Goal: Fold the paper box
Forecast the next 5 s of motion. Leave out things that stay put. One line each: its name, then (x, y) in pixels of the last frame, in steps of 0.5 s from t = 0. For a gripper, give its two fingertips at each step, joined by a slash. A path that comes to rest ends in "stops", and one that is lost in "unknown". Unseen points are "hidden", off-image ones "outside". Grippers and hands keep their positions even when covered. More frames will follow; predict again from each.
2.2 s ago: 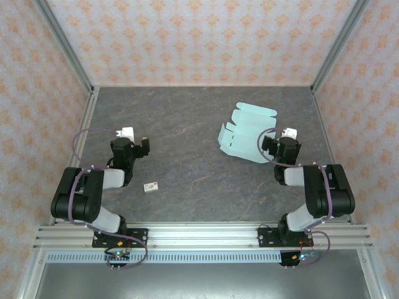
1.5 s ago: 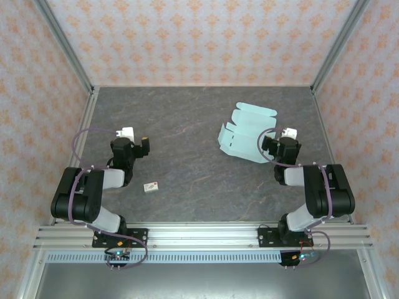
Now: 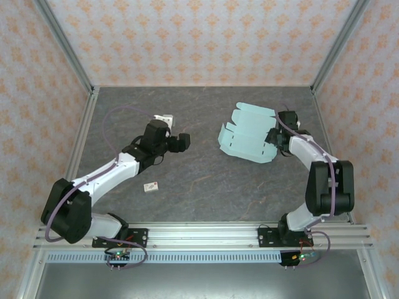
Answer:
light blue paper box: (249, 135) (233, 140) (218, 145) (207, 149) (204, 148) (202, 146) (204, 144) (205, 142) (205, 138) stops
robot's left gripper: (169, 135)/(187, 137) (173, 137)/(190, 139) (172, 135)/(188, 137) (186, 118)/(200, 128) (197, 109)/(201, 127) (200, 115)/(199, 127) (198, 121)/(198, 124) (195, 119)/(195, 119) (185, 123)/(185, 124) stops
robot's right gripper: (273, 138)/(288, 145) (273, 148)/(277, 149) (255, 141)/(255, 141) (235, 136)/(235, 136) (232, 129)/(232, 129) (232, 130)/(232, 130) (232, 128)/(232, 128) (229, 117)/(241, 108) (242, 119)/(255, 117) (233, 125)/(242, 122) (234, 125)/(237, 124)

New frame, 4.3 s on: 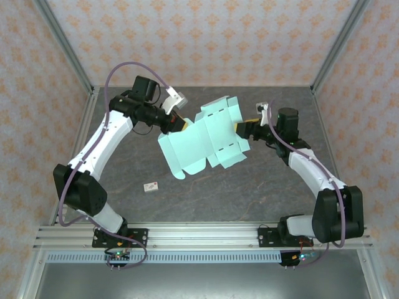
light blue paper box: (205, 136) (205, 136) (206, 136) (206, 136) (209, 135) (211, 134) (211, 134) (214, 136) (214, 148) (213, 152) (212, 152)
robot's left gripper: (187, 125)/(187, 125) (187, 124)/(187, 125) (187, 124)/(187, 125) (187, 124)/(187, 125) (188, 125)/(188, 125) (193, 121)/(194, 121) (197, 123)/(197, 123) (195, 126)/(195, 126) (184, 137)/(192, 139) (192, 143)/(201, 146) (212, 150)/(216, 149)
robot's right gripper: (235, 125)/(245, 122) (233, 126)/(237, 125) (233, 125)/(237, 122) (234, 124)/(237, 122) (236, 124)/(236, 123) (241, 121)/(241, 121) (240, 122)/(240, 122) (240, 122)/(240, 122) (237, 133)/(237, 133) stops

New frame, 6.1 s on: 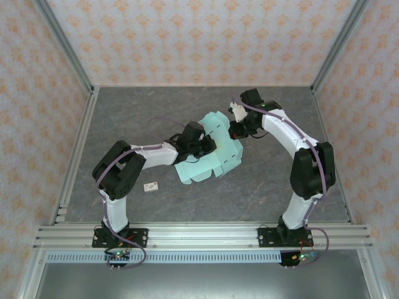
light blue paper box: (210, 149) (210, 149) (211, 149) (209, 149) (205, 151) (204, 152) (209, 152) (216, 151) (217, 155) (216, 146) (215, 149)
robot's left gripper: (215, 146)/(215, 146) (212, 147)/(212, 147) (212, 151)/(212, 151) (213, 152)/(213, 152) (213, 152)/(213, 152) (213, 151)/(213, 151) (202, 154)/(206, 151) (176, 144)/(184, 142) (181, 125)/(188, 122) (176, 142)/(184, 140) (184, 139)/(193, 143)
robot's right gripper: (231, 136)/(232, 136) (232, 137)/(232, 137) (232, 138)/(232, 138) (230, 139)/(230, 139) (218, 140)/(218, 140) (217, 140)/(217, 140) (224, 135)/(224, 135) (225, 130)/(225, 130) (224, 130)/(224, 130) (224, 124)/(224, 123) (228, 128)/(228, 128)

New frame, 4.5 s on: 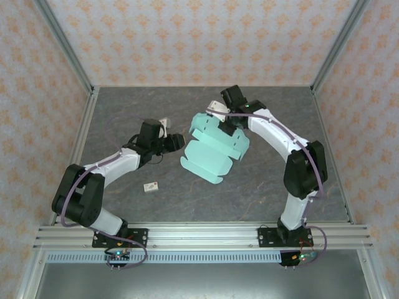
robot's left gripper: (176, 142)/(184, 140) (184, 139)/(193, 143) (188, 141)/(196, 146) (197, 142)/(203, 146) (199, 137)/(203, 139) (202, 139)/(204, 140) (204, 139)/(207, 141) (198, 136)/(205, 140) (181, 128)/(188, 129) (193, 114)/(200, 114) (201, 117)/(206, 117)

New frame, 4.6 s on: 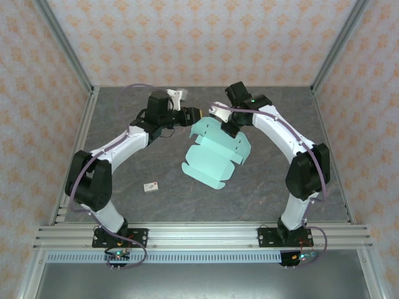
robot's left gripper: (195, 113)/(201, 113) (202, 117)/(207, 117) (204, 117)/(207, 116) (207, 119)/(211, 118) (209, 119)/(213, 117) (209, 121)/(212, 120) (210, 122)/(214, 120) (206, 123)/(212, 121) (179, 128)/(187, 127) (167, 139)/(176, 137) (165, 139)/(175, 137)

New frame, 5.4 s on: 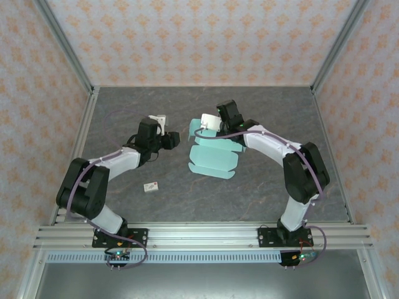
robot's left gripper: (168, 135)/(178, 136) (173, 127)/(183, 129) (175, 126)/(185, 130) (181, 129)/(189, 131) (187, 131)/(192, 133) (187, 125)/(195, 129) (194, 123)/(200, 128) (195, 129)/(200, 134) (198, 128)/(203, 133) (200, 130)/(204, 135) (202, 128)/(206, 132)

